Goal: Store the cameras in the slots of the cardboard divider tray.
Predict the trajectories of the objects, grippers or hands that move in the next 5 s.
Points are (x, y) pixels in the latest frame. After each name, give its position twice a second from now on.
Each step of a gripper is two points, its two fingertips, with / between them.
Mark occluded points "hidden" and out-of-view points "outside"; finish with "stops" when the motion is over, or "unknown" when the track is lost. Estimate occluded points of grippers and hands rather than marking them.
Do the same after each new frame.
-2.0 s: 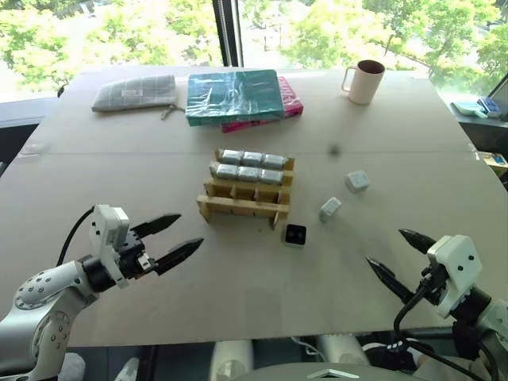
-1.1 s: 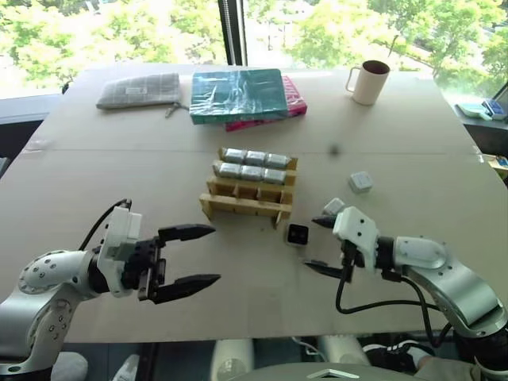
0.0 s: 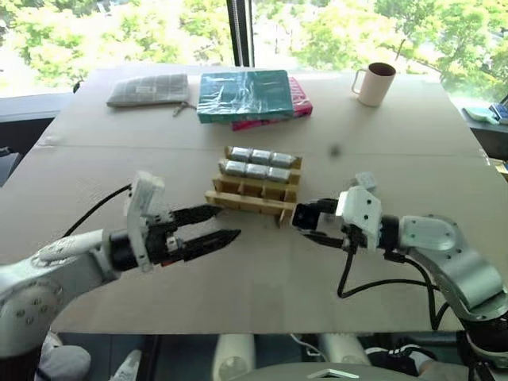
small black-faced camera: (305, 217) (298, 190) (288, 198) (273, 188) (230, 162) (231, 169) (233, 177) (233, 182) (230, 184) stops
left gripper: (224, 208)/(242, 231) (275, 198)/(283, 202) (284, 195)/(290, 189) (276, 190)/(283, 187) (234, 158)/(241, 170) (236, 165)/(242, 178) (237, 171)/(242, 186) (239, 171)/(240, 192) (241, 167)/(239, 197) (240, 175)/(243, 206) (240, 191)/(246, 227)
right gripper: (302, 205)/(300, 233) (296, 173)/(292, 205) (285, 179)/(280, 214) (287, 176)/(282, 211) (317, 168)/(299, 215) (329, 173)/(308, 219) (341, 177)/(316, 222) (345, 180)/(319, 224) (344, 183)/(321, 226) (341, 185)/(326, 225) (339, 183)/(330, 223)

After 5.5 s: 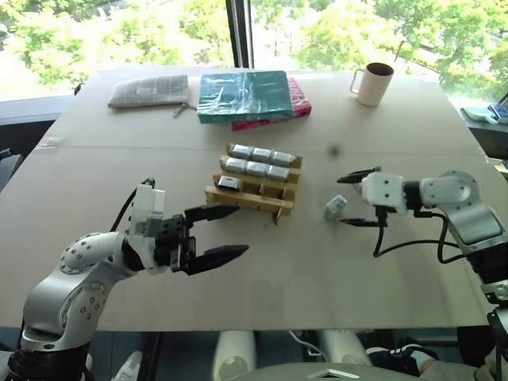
small gray camera: (364, 182) (363, 180) (363, 178) (341, 174) (302, 170) (284, 179) (271, 175) (253, 171) (253, 176) (251, 181) (249, 186)
left gripper: (240, 207)/(249, 247) (248, 194)/(259, 231) (256, 179)/(270, 216) (265, 177)/(277, 199) (278, 178)/(286, 179) (283, 182)/(290, 183) (270, 175)/(274, 181) (253, 167)/(253, 180) (254, 163)/(254, 180) (254, 156)/(253, 178) (254, 148)/(251, 176)
right gripper: (337, 181)/(335, 220) (353, 170)/(347, 198) (363, 172)/(353, 187) (342, 165)/(333, 184) (302, 155)/(295, 184) (284, 163)/(280, 195) (308, 165)/(296, 202) (336, 168)/(315, 212) (345, 175)/(323, 221) (348, 180)/(327, 225) (350, 186)/(332, 229)

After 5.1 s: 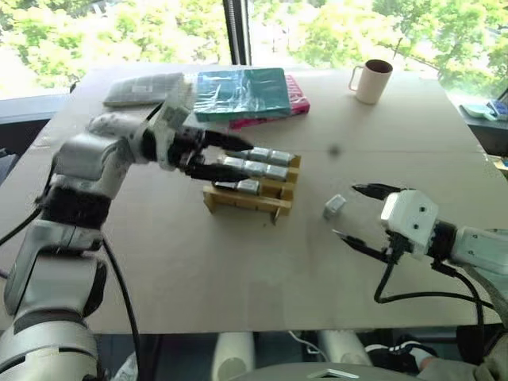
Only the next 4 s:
small gray camera: (335, 206) (336, 207) (331, 208) (305, 193) (283, 182) (273, 180) (273, 187) (273, 193) (271, 194)
left gripper: (254, 147)/(251, 175) (245, 211)/(250, 244) (241, 220)/(254, 252) (228, 220)/(245, 248) (219, 226)/(237, 252) (218, 231)/(236, 257) (221, 227)/(240, 253) (220, 218)/(240, 242) (210, 187)/(237, 198)
right gripper: (351, 187)/(333, 230) (340, 184)/(338, 223) (331, 194)/(333, 218) (309, 187)/(308, 200) (289, 178)/(286, 190) (281, 177)/(277, 189) (282, 181)/(279, 195) (298, 183)/(290, 201) (368, 169)/(334, 194)

